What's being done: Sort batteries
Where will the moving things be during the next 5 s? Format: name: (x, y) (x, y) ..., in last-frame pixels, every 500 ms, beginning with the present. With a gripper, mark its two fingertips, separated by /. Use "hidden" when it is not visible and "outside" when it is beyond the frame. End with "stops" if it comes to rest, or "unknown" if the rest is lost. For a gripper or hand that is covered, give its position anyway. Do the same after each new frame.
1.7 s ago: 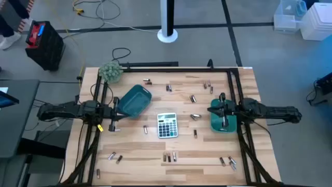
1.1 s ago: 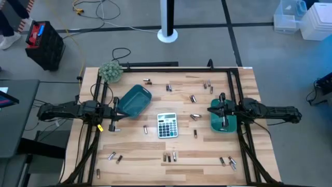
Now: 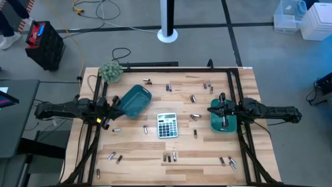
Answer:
robot's left gripper: (126, 114)/(126, 114) (133, 112)/(133, 112) (144, 122)/(144, 122) (129, 132)/(129, 136) (117, 127)/(118, 132) (115, 128)/(117, 133) (117, 131)/(118, 132) (120, 131)/(120, 132) (130, 133)/(130, 135) (136, 113)/(137, 114) (134, 100)/(134, 101)
robot's right gripper: (208, 111)/(207, 109) (208, 110)/(207, 108) (210, 105)/(210, 104) (210, 101)/(210, 100) (211, 99)/(211, 97) stops

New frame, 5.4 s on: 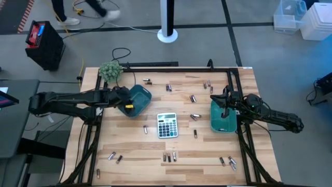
black and copper battery: (196, 133) (196, 133) (196, 133) (196, 133) (196, 133) hidden hidden hidden hidden hidden (189, 122)
robot's left gripper: (131, 97)/(134, 101) (135, 101)/(137, 107) (138, 112)/(138, 118) (146, 113)/(147, 119) (148, 110)/(148, 117) (147, 114)/(147, 121) (147, 114)/(147, 121) (149, 111)/(149, 118) stops
robot's right gripper: (211, 97)/(211, 96) (211, 97)/(211, 95) (212, 96)/(212, 95) (209, 104)/(209, 103) (190, 119)/(190, 118) (192, 133)/(194, 127) (194, 135)/(198, 130) (195, 135)/(198, 131) (195, 134)/(196, 134) (192, 133)/(192, 133) (186, 125)/(186, 125)

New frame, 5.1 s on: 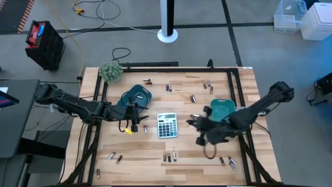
black and copper battery: (189, 122) (213, 112) hidden hidden hidden (227, 115) (227, 115) (227, 115) hidden hidden hidden
robot's left gripper: (149, 109)/(150, 115) (150, 108)/(151, 115) (150, 108)/(150, 115) (150, 108)/(150, 115) (149, 108)/(150, 114) (149, 107)/(150, 113) (148, 109)/(148, 116) (140, 107)/(141, 114) stops
robot's right gripper: (190, 122)/(190, 122) (213, 112)/(214, 111) (222, 112)/(225, 110) (217, 113)/(223, 109) (186, 114)/(190, 108) (169, 114)/(173, 108) (152, 121)/(154, 114) (144, 131)/(146, 124) (144, 132)/(147, 126) (147, 128)/(148, 125) (147, 127)/(148, 126)

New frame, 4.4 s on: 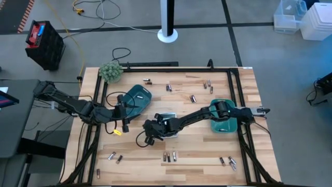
silver battery: hidden hidden hidden (137, 109) (137, 100) hidden (142, 102) hidden hidden hidden hidden
robot's left gripper: (140, 107)/(141, 114) (140, 107)/(141, 114) (140, 107)/(141, 114) (135, 102)/(137, 109) (131, 101)/(134, 108) (131, 101)/(134, 108) (140, 102)/(143, 108) (169, 106)/(170, 112) (191, 114)/(189, 120) stops
robot's right gripper: (146, 130)/(148, 125) (147, 127)/(148, 126) (146, 125)/(146, 125) (138, 110)/(138, 109) (138, 102)/(140, 98) (141, 104)/(143, 98) (168, 97)/(172, 91) (190, 93)/(194, 88) (199, 94)/(202, 89) stops

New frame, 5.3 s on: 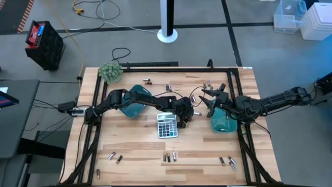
black and copper battery: (190, 117) hidden hidden hidden hidden hidden hidden (225, 116) stops
robot's left gripper: (191, 116)/(190, 121) (191, 117)/(190, 119) (204, 113)/(204, 114) (212, 108)/(212, 110) (219, 112)/(219, 113) (218, 107)/(218, 114) (212, 100)/(212, 102) (177, 91)/(177, 92) (147, 89)/(148, 92) (139, 90)/(140, 93) (139, 91)/(140, 93)
robot's right gripper: (199, 96)/(202, 90) (201, 98)/(203, 91) (204, 102)/(206, 95) (206, 102)/(208, 95) (206, 102)/(208, 95) (205, 103)/(207, 96) (207, 107)/(209, 99) (201, 98)/(204, 92) (191, 94)/(195, 89) (175, 90)/(178, 85) (169, 92)/(172, 88)

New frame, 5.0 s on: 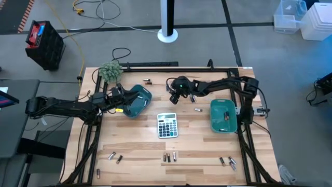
black and copper battery: (168, 88) (166, 88) (158, 88) (154, 88) (151, 88) stops
silver battery: (170, 88) hidden (161, 88) (157, 88) (155, 88) stops
robot's left gripper: (139, 91)/(140, 93) (139, 91)/(140, 93) (139, 91)/(140, 94) (139, 92)/(140, 94) (139, 92)/(140, 94) (139, 91)/(140, 93) (138, 88)/(139, 90) (135, 81)/(137, 83) (137, 79)/(139, 81) stops
robot's right gripper: (169, 92)/(172, 88) (167, 92)/(170, 88) (166, 91)/(168, 86) (164, 84)/(164, 76) (169, 73)/(170, 66) (168, 75)/(169, 68) (184, 77)/(188, 72) (176, 71)/(181, 65) (198, 76)/(205, 72) (203, 81)/(210, 78) (206, 80)/(214, 78)

